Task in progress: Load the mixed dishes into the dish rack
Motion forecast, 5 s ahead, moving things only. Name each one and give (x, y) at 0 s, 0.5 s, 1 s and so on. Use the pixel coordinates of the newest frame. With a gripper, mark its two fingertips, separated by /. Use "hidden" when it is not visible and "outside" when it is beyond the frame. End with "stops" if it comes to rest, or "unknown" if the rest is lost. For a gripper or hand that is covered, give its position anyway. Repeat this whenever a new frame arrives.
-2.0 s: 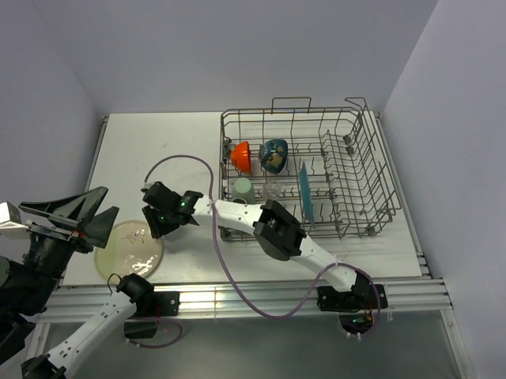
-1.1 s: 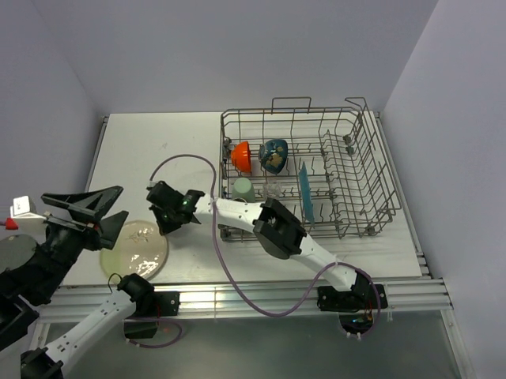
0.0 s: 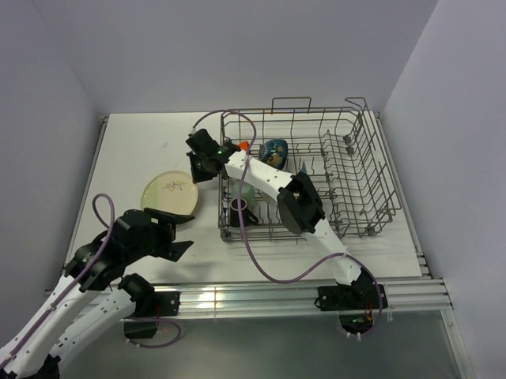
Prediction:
cream and green plate: (170, 196) (171, 198) (171, 198) (169, 197) (170, 197) (169, 197) (169, 197) (169, 189) (169, 186) (166, 183) (157, 164)
wire dish rack: (305, 174) (305, 174) (305, 174) (305, 174) (305, 174) (305, 174) (305, 174) (305, 174) (305, 174) (313, 174) (319, 174)
orange bowl: (241, 157) (241, 157) (241, 157) (241, 157) (241, 157) (241, 157) (241, 157) hidden hidden hidden (251, 158)
dark blue floral bowl: (274, 156) (274, 156) (274, 156) (274, 156) (274, 156) (274, 156) (274, 156) (274, 156) (274, 156) (280, 156) (289, 158)
pale green cup: (244, 192) (244, 192) (244, 192) (244, 192) (244, 192) (244, 192) (244, 192) (244, 192) (244, 192) (250, 192) (255, 192)
black mug: (242, 213) (242, 213) (242, 213) (242, 213) (242, 213) (242, 213) (242, 213) (242, 213) (242, 213) (250, 214) (255, 214)
clear glass: (272, 192) (272, 192) (272, 192) (272, 192) (272, 192) (272, 192) (272, 192) (272, 192) (272, 192) (279, 193) (285, 194)
blue plate: (306, 194) (306, 194) (306, 194) (306, 194) (306, 194) (306, 194) (306, 194) (306, 194) (306, 194) (314, 194) (321, 193)
robot's left gripper: (191, 241)/(192, 217) (188, 225)/(189, 201) (191, 223)/(191, 200) (189, 226)/(188, 203) (186, 226)/(184, 203) (179, 225)/(177, 203) (173, 223)/(170, 203) (162, 210)/(161, 191) (161, 201)/(161, 201) (159, 203)/(159, 203) (144, 177)/(144, 177)
robot's right gripper: (195, 181)/(195, 181) (197, 186)/(197, 186) (195, 186)/(195, 186) (194, 185)/(194, 185) (195, 187)/(195, 187) (196, 186)/(196, 186) (196, 189)/(196, 189) (198, 197)/(198, 197) (197, 200)/(197, 200) (195, 202)/(212, 199) (184, 183)/(206, 179)

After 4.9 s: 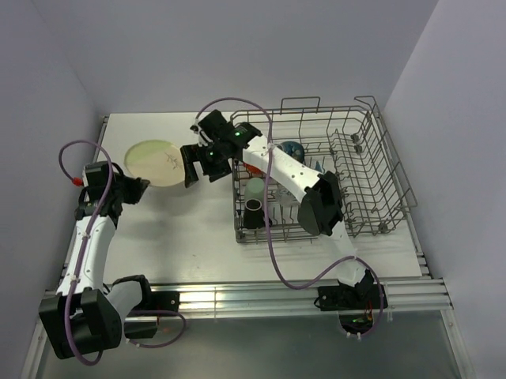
cream and green plate: (157, 163) (157, 166) (172, 164) (190, 176) (199, 188) (199, 192) (208, 176) (246, 127) (327, 101) (339, 150) (344, 175)
robot's left gripper: (146, 182)/(146, 182) (143, 182)/(143, 182) (147, 175)/(147, 175) (162, 195)/(162, 195) (169, 206)/(169, 206) (169, 208)/(172, 196) (168, 200)/(171, 177) (164, 194)/(166, 171) (166, 194)/(167, 171) (169, 198)/(170, 174) (170, 199)/(171, 175)
robot's right gripper: (187, 186)/(210, 181) (177, 182)/(198, 175) (191, 194)/(211, 168) (196, 229)/(208, 196) (193, 212)/(201, 192) (199, 202)/(200, 200) (202, 190)/(204, 187) (238, 144)/(240, 142) (332, 105)/(337, 104) (350, 150)/(353, 150) (343, 174)/(346, 174)

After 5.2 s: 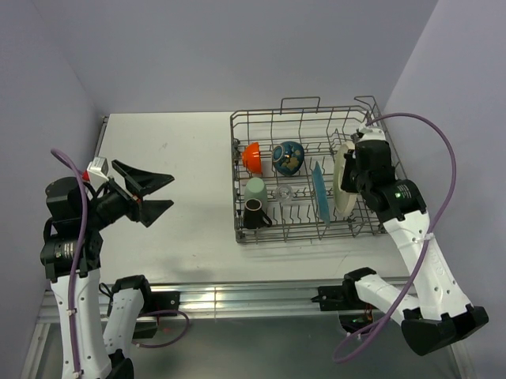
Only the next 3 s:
cream and green plate: (345, 179) (347, 182) (343, 190) (342, 191) stops
robot's right gripper: (345, 176)/(348, 177) (347, 180)/(350, 180) (342, 187)/(345, 188) (342, 186)/(345, 187) (340, 192)/(362, 195) (332, 175)/(362, 179) (336, 168)/(367, 173)

